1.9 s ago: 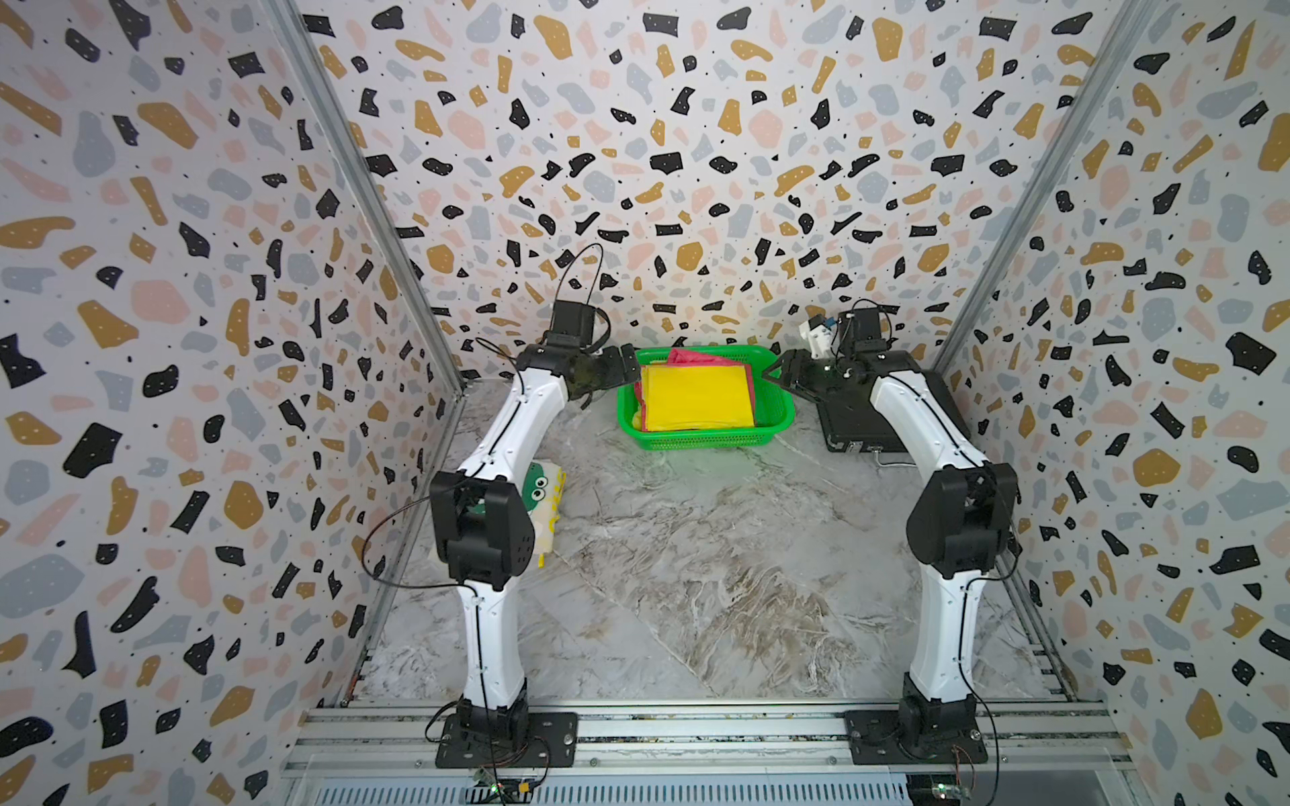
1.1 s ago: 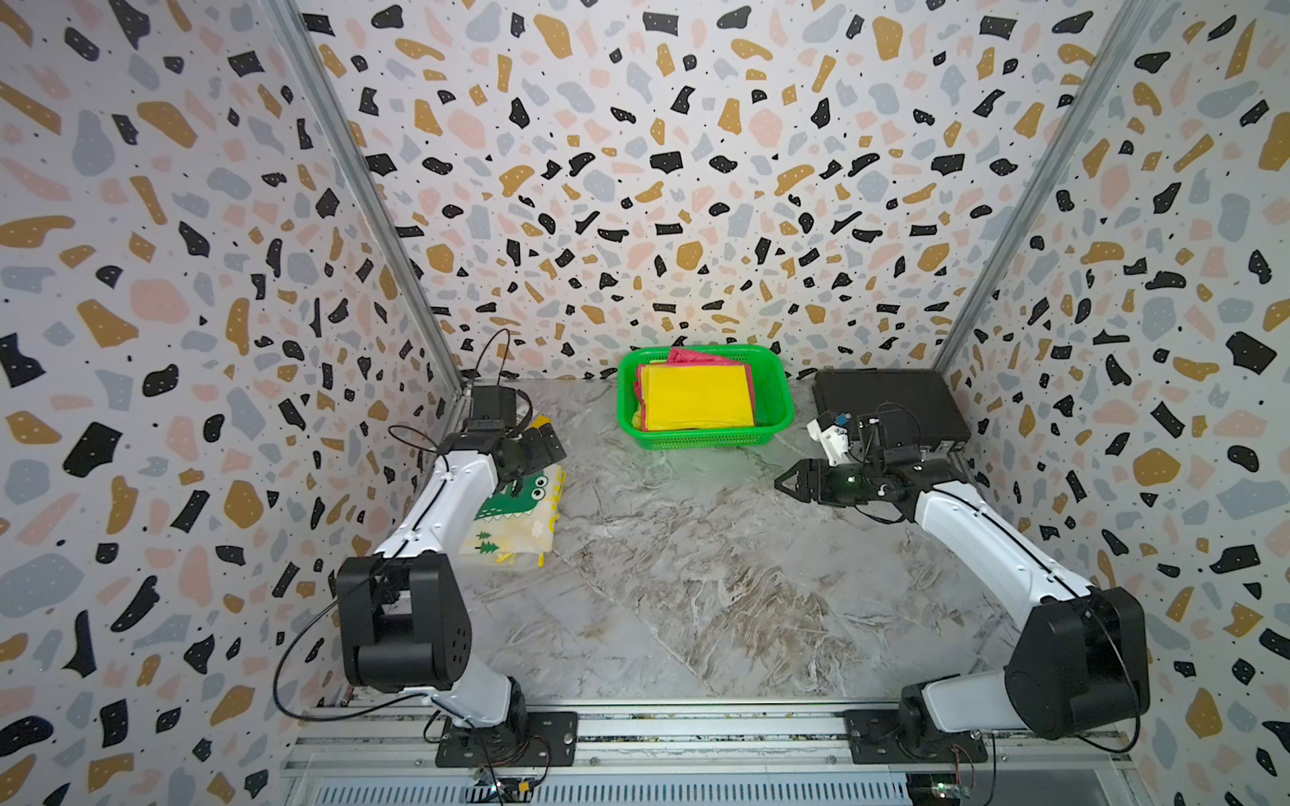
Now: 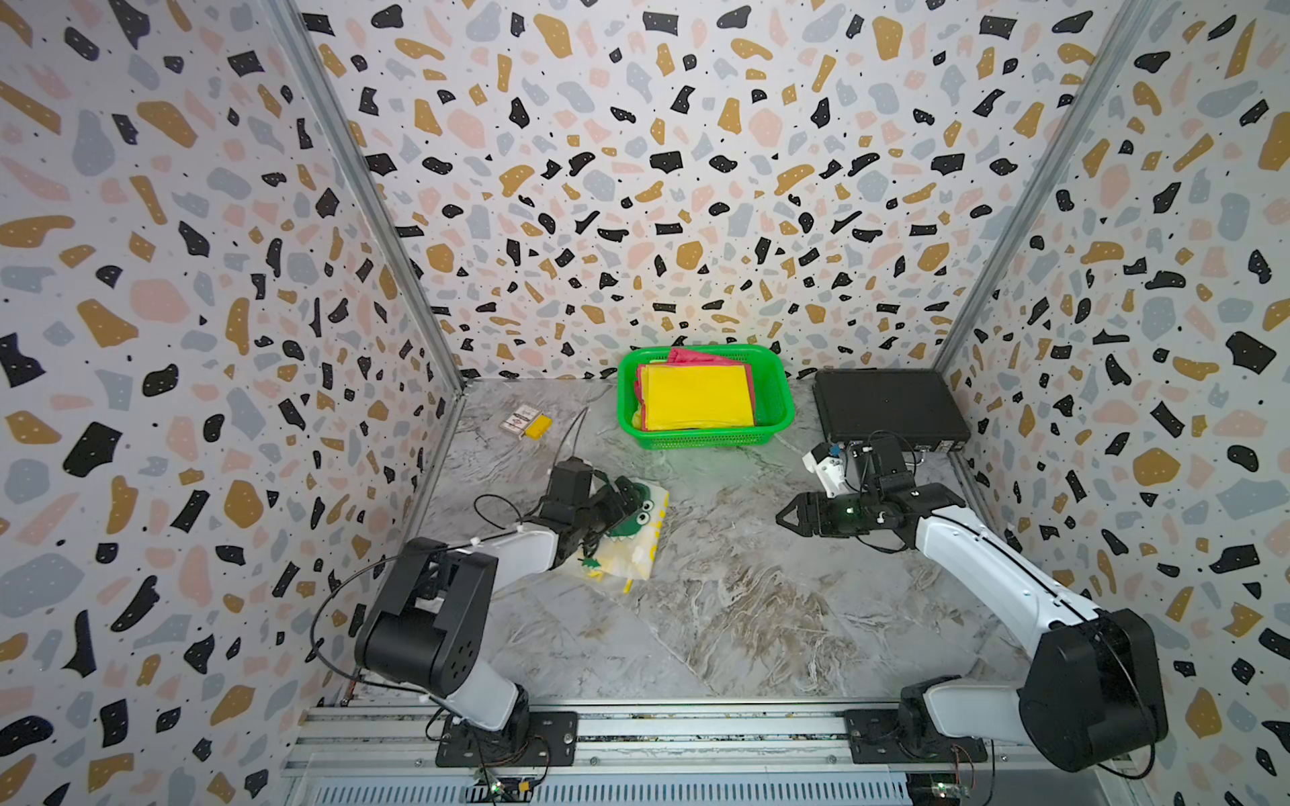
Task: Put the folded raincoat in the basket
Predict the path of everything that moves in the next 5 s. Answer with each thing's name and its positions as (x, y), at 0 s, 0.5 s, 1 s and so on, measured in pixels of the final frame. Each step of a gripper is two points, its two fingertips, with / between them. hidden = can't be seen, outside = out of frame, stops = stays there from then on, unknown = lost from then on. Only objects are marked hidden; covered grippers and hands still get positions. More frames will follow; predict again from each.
folded dinosaur-print raincoat: (621, 530) (633, 542) (633, 542) (633, 542) (634, 541) (647, 534) (655, 532) (654, 533) (657, 533) (665, 520) (677, 480)
left gripper: (631, 486)/(639, 510) (633, 439)/(643, 474) (589, 471)/(598, 502) (590, 489)/(598, 519) (604, 496)/(608, 524) (615, 502)/(621, 525) (626, 505)/(630, 528) (628, 508)/(632, 528) (633, 513)/(635, 527) (639, 503)/(639, 513) (648, 465)/(648, 475)
right gripper: (776, 516)/(788, 530) (774, 522)/(790, 538) (747, 520)/(741, 545) (701, 511)/(691, 538) (684, 519)/(675, 545) (701, 499)/(691, 526) (702, 501)/(693, 528) (695, 508)/(686, 532) (695, 516)/(689, 534) (703, 508)/(699, 521) (715, 470)/(712, 482)

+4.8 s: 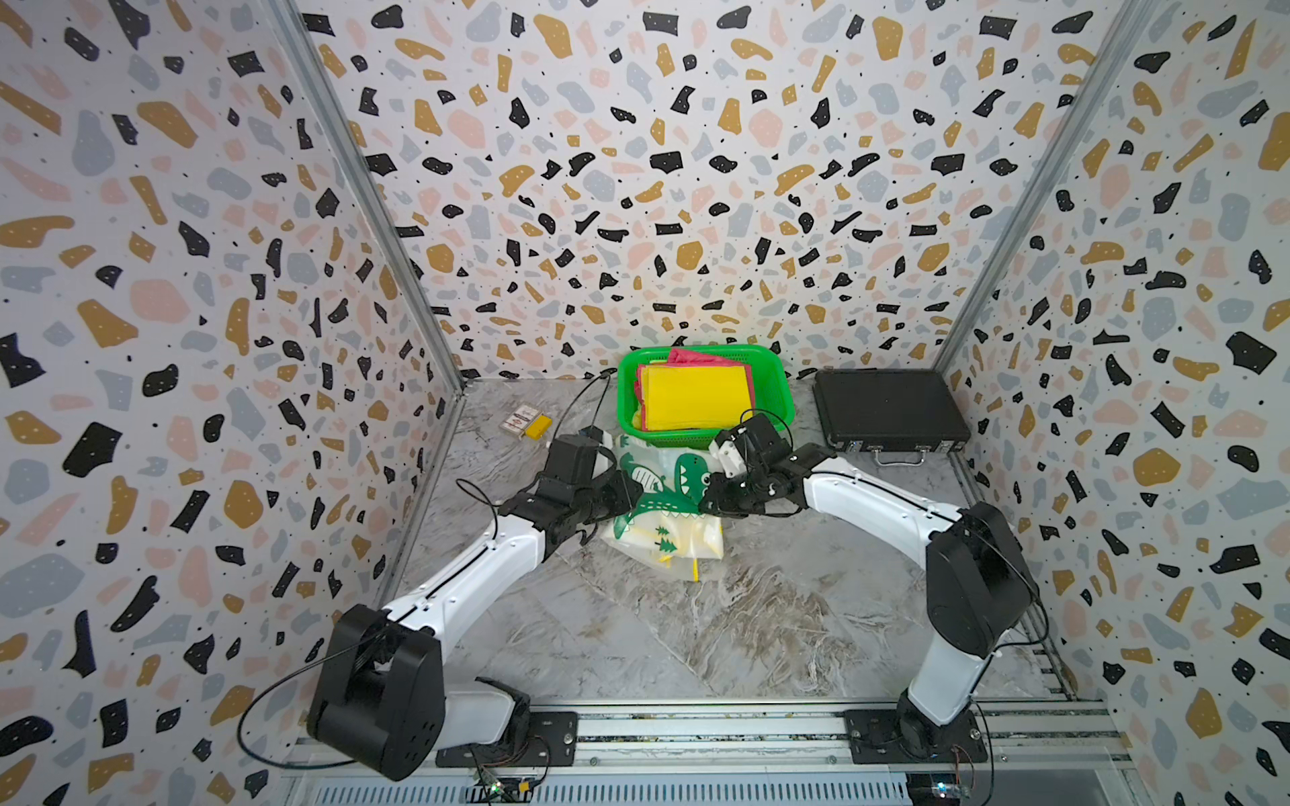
folded dinosaur-print raincoat: (669, 506) (685, 451) (701, 397) (703, 383) (698, 392) stops
left gripper: (641, 488)/(641, 498) (656, 438)/(655, 449) (671, 389)/(669, 400) (670, 373)/(669, 385) (657, 338)/(660, 359) (665, 347)/(666, 370) (678, 368)/(674, 390) (680, 364)/(676, 388) (640, 370)/(642, 402) (535, 451)/(586, 458) (481, 505)/(562, 492)
right gripper: (707, 494)/(703, 506) (724, 443)/(722, 455) (741, 393)/(740, 403) (742, 376)/(742, 388) (770, 361)/(770, 374) (761, 367)/(759, 383) (742, 384)/(737, 399) (741, 380)/(736, 396) (768, 396)/(772, 419) (827, 452)/(878, 465) (858, 503)/(934, 507)

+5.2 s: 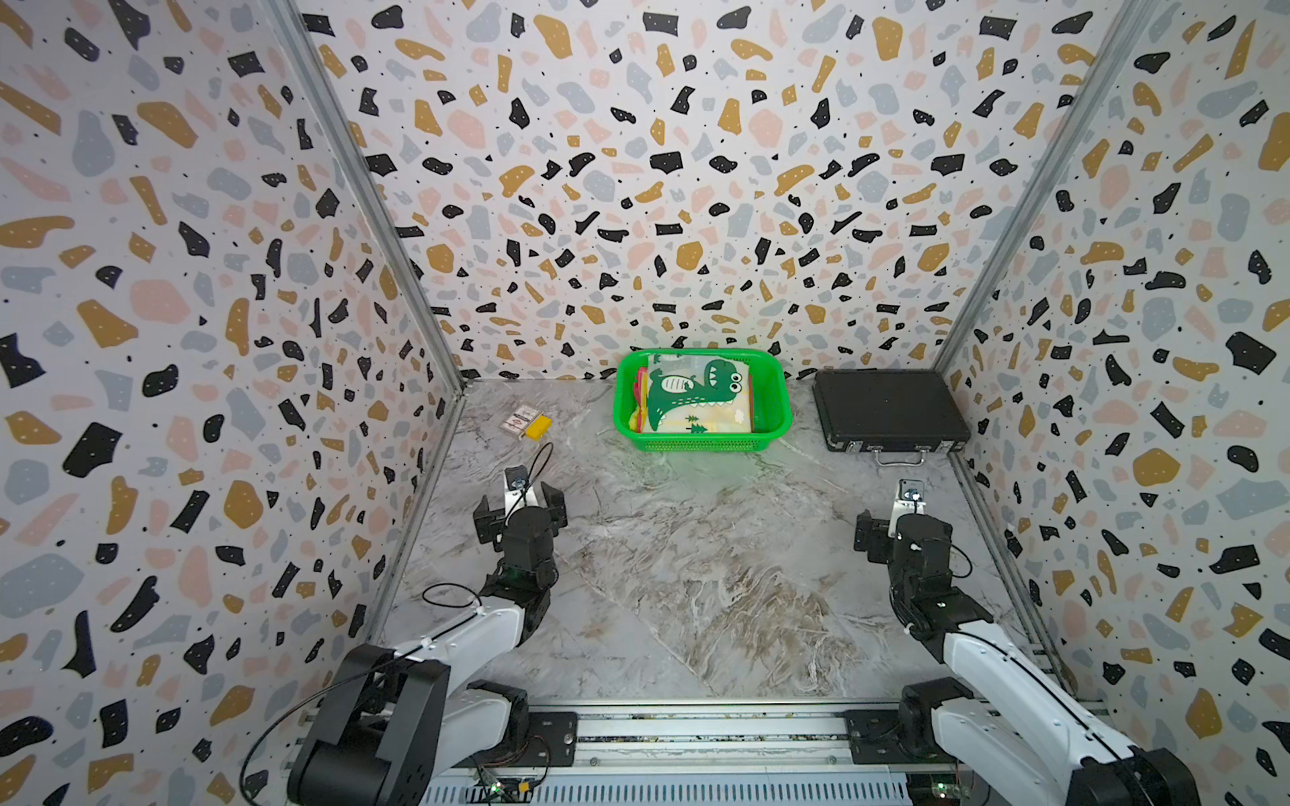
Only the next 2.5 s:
left gripper: (480, 508)/(560, 496) (482, 532)/(558, 524) (498, 508)/(570, 504) stops

